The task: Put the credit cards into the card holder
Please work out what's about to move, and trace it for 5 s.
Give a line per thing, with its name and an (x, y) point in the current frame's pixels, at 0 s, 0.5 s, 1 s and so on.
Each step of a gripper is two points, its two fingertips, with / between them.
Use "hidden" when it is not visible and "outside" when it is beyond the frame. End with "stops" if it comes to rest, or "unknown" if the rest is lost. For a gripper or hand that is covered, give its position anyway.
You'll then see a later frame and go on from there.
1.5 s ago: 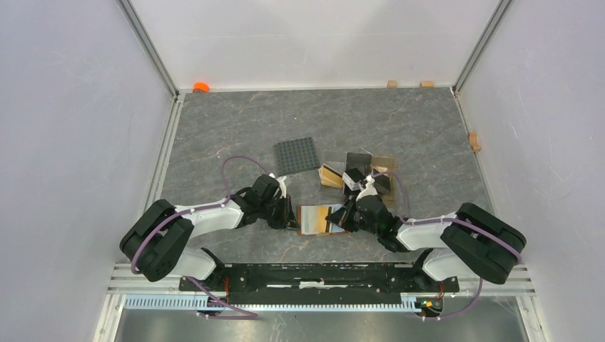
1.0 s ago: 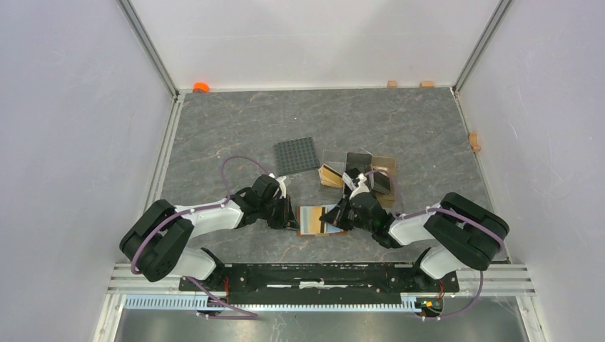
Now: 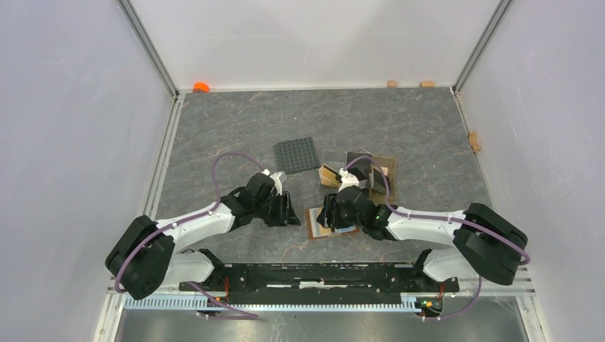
robot's left gripper: (292, 223)/(299, 223) (297, 221)/(305, 220) (304, 220)/(308, 220) (303, 220)/(308, 219) (300, 222)/(306, 221) (300, 223)/(306, 222) (301, 224)/(306, 223) (301, 224)/(306, 223) (301, 223)/(306, 222) (290, 220)/(299, 218) (281, 201)/(301, 200)
robot's right gripper: (318, 218)/(331, 217) (325, 216)/(341, 213) (320, 222)/(332, 220) (318, 221)/(330, 218) (340, 219)/(349, 218) (343, 223)/(350, 222) (338, 219)/(343, 218) (331, 219)/(336, 219) (321, 224)/(327, 223) (310, 222)/(321, 218) (340, 175)/(365, 168)

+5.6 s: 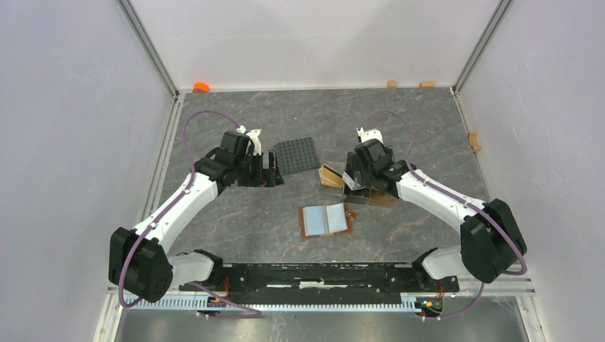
robot's right gripper: (364, 177)/(385, 172) (364, 181)/(381, 177) (360, 176)/(372, 175) (364, 177)/(381, 174) (357, 182)/(374, 179) (351, 182)/(366, 180) (352, 180)/(362, 179) (356, 180)/(363, 179) (356, 182)/(365, 180) (364, 179)/(364, 179) (380, 170)/(380, 170)

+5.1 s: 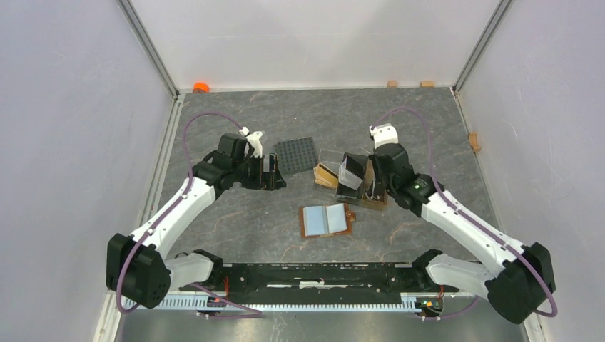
black credit card: hidden (344, 172) (327, 212) (322, 212) (316, 198) (321, 203) (334, 231) (334, 227) (331, 222) (334, 239) (333, 235)
robot's left gripper: (266, 183)/(285, 184) (296, 189)/(309, 203) (308, 200)/(316, 217) (318, 223)/(318, 223) (319, 209)/(319, 209) (320, 211)/(324, 216) (296, 223)/(313, 224) (295, 221)/(310, 222) (300, 214)/(311, 215) (303, 222)/(310, 223) (299, 226)/(308, 228)
robot's right gripper: (382, 163)/(382, 163) (341, 160)/(341, 160) (323, 199)/(323, 199) (320, 203)/(323, 191) (326, 206)/(328, 202) (326, 203)/(326, 203) (338, 230)/(338, 230) (337, 224)/(337, 224) (333, 219)/(333, 219) (338, 238)/(338, 238) (336, 233)/(336, 233)

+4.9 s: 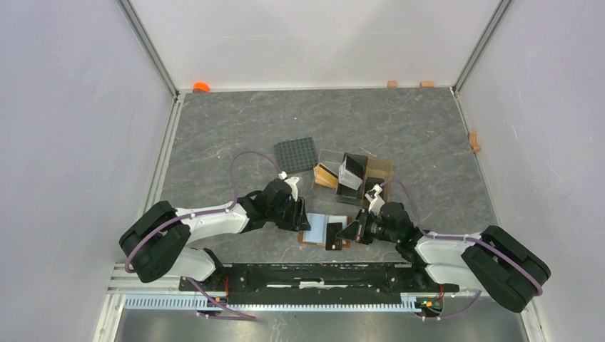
black credit card: (334, 236) (331, 232) (330, 230) (330, 229) (331, 227) (334, 228) (336, 231) (337, 232) (336, 232) (338, 227) (347, 208)
robot's right gripper: (337, 234)/(337, 234) (334, 231)/(334, 231) (333, 229)/(333, 229) (334, 228)/(334, 228) (335, 225)/(335, 225) (335, 227)/(335, 227) (339, 230)/(339, 230) (338, 230)/(338, 230) (334, 229)/(334, 229) (345, 226)/(345, 226) (351, 210)/(351, 210)

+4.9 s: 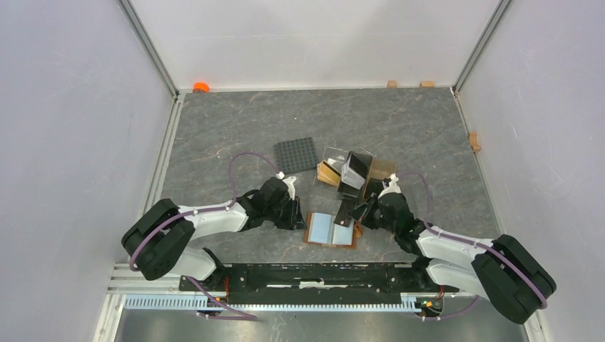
black credit card: (345, 213) (354, 186) (365, 177) (349, 219) (339, 226) (336, 226) (335, 226) (338, 228) (340, 226) (344, 218) (345, 228)
clear compartment box of cards: (356, 175) (364, 154) (373, 145) stops
robot's right gripper: (350, 212)/(350, 212) (359, 186)/(359, 186) (369, 175)/(369, 175) (351, 217)/(351, 217) (341, 225)/(341, 225) (339, 225)/(339, 225) (338, 224)/(338, 224) (342, 228)/(342, 228) (343, 225)/(343, 225) (348, 206)/(348, 206) (347, 228)/(347, 228)

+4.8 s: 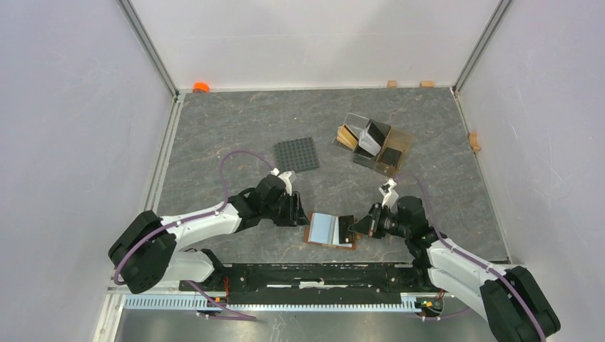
black credit card: (346, 229) (343, 228) (341, 227) (341, 228) (340, 228) (341, 229) (341, 229) (337, 229) (337, 225) (334, 223) (332, 222)
robot's right gripper: (349, 227)/(349, 227) (343, 224)/(343, 224) (345, 226)/(345, 226) (346, 230)/(346, 230) (343, 227)/(343, 227) (344, 226)/(344, 226) (345, 228)/(345, 228) (341, 228)/(341, 228) (341, 223)/(341, 223) (338, 223)/(338, 223) (334, 222)/(334, 222)

